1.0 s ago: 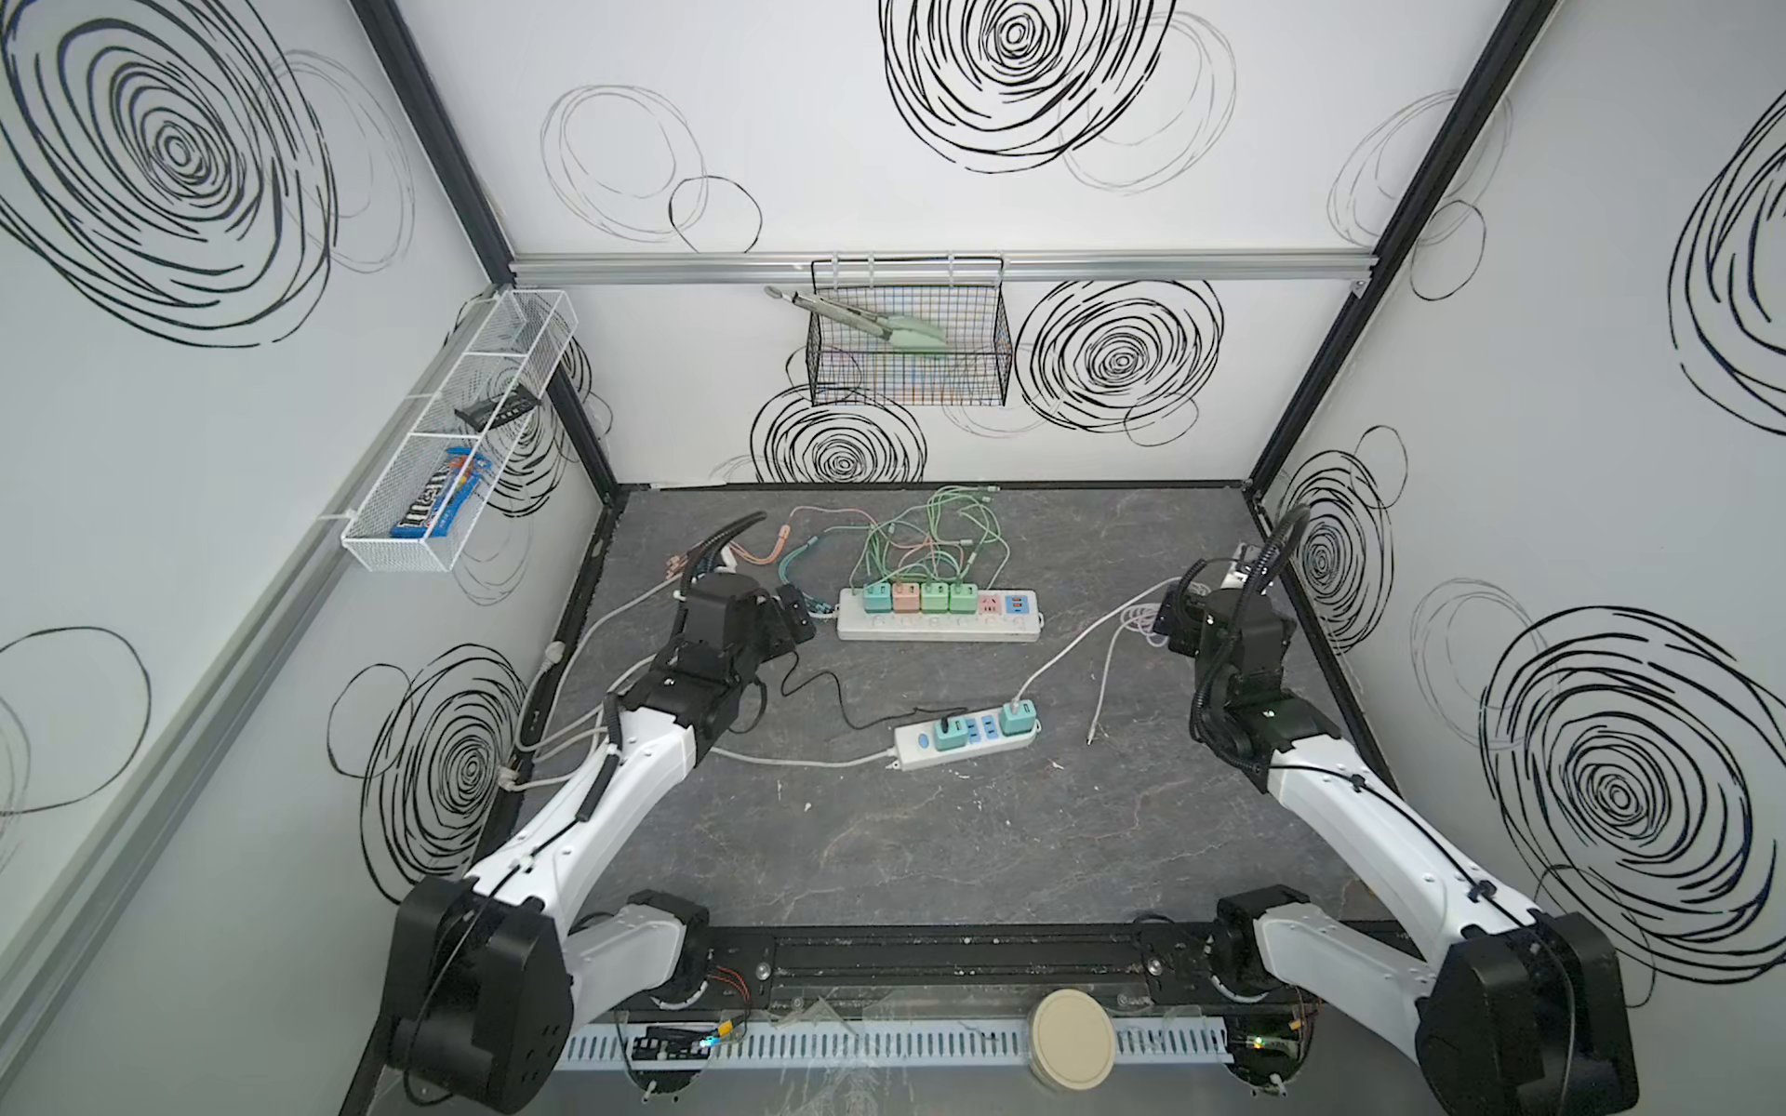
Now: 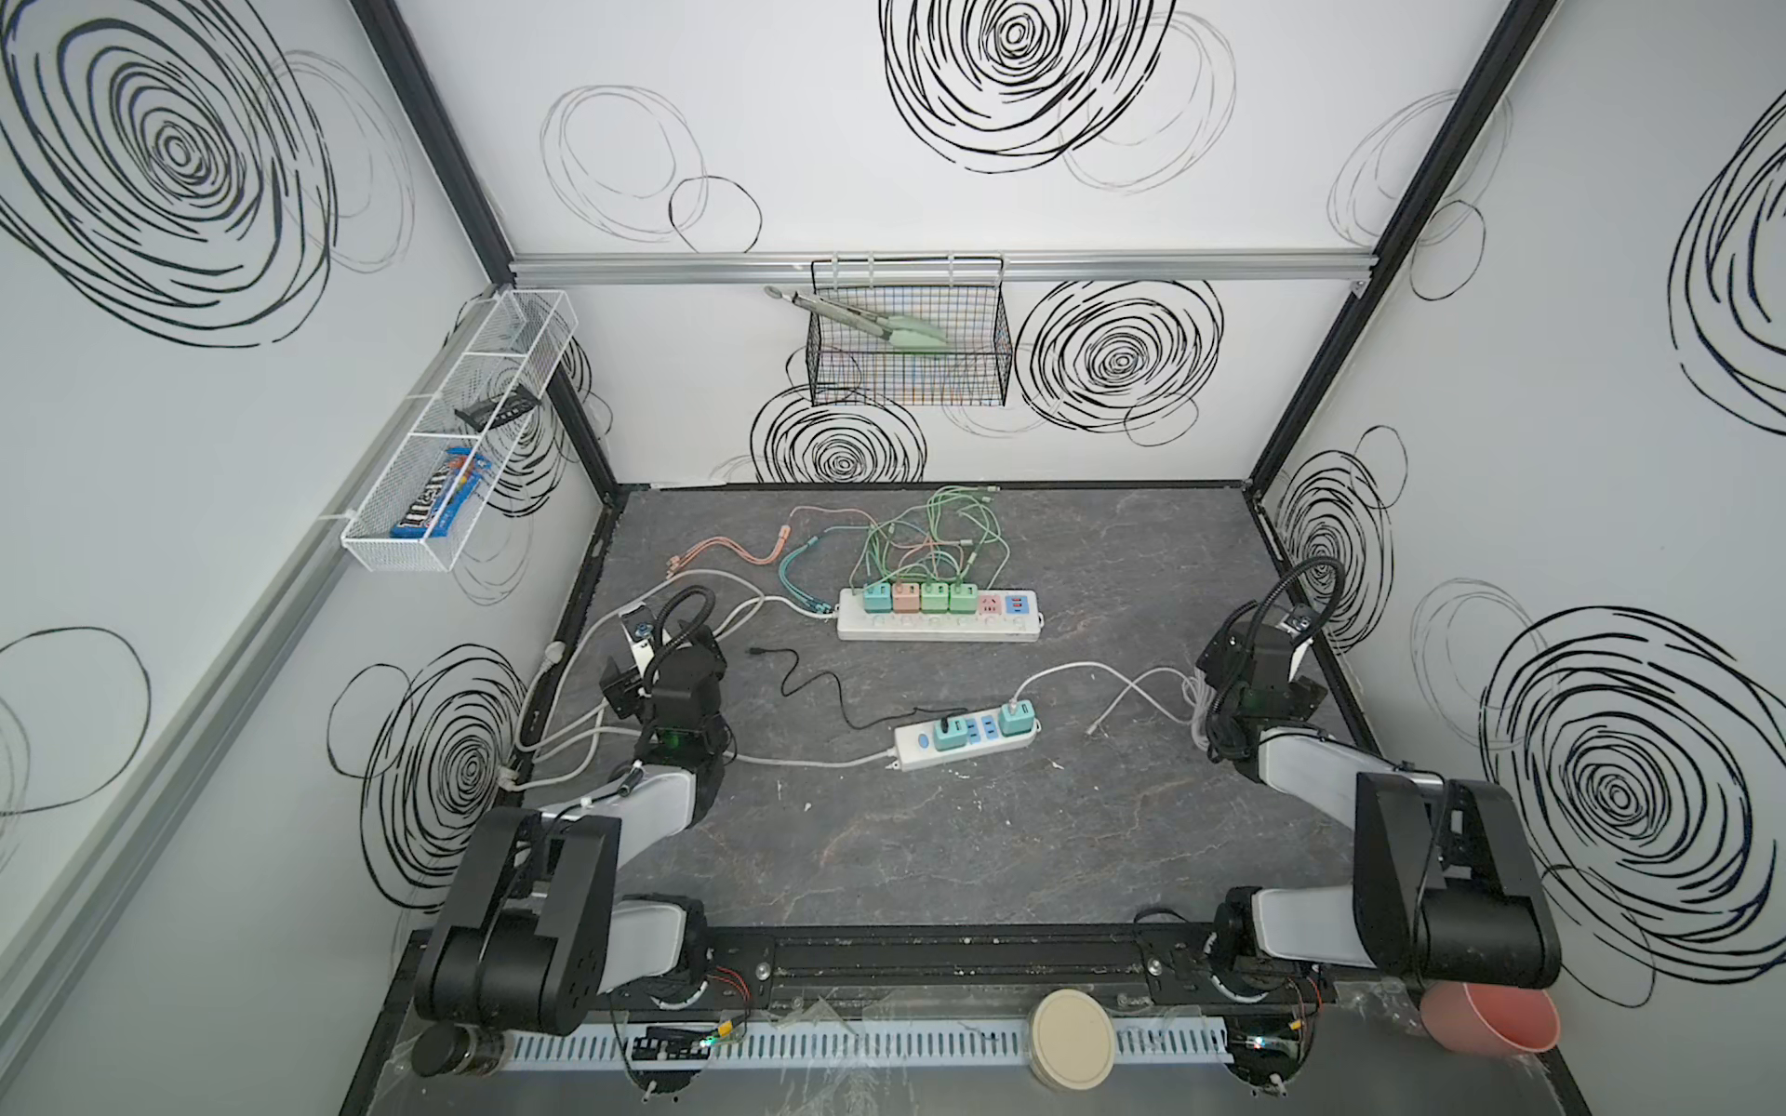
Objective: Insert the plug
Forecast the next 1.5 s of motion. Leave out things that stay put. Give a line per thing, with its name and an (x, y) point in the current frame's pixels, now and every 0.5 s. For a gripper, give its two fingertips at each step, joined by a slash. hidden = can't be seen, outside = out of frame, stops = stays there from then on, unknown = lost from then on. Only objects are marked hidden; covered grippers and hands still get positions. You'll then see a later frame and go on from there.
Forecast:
left gripper: (631, 644)/(656, 636) (695, 633)/(734, 633) stops
right gripper: (1200, 678)/(1217, 664) (1183, 662)/(1215, 642) (1152, 656)/(1187, 646) (1144, 656)/(1180, 647)

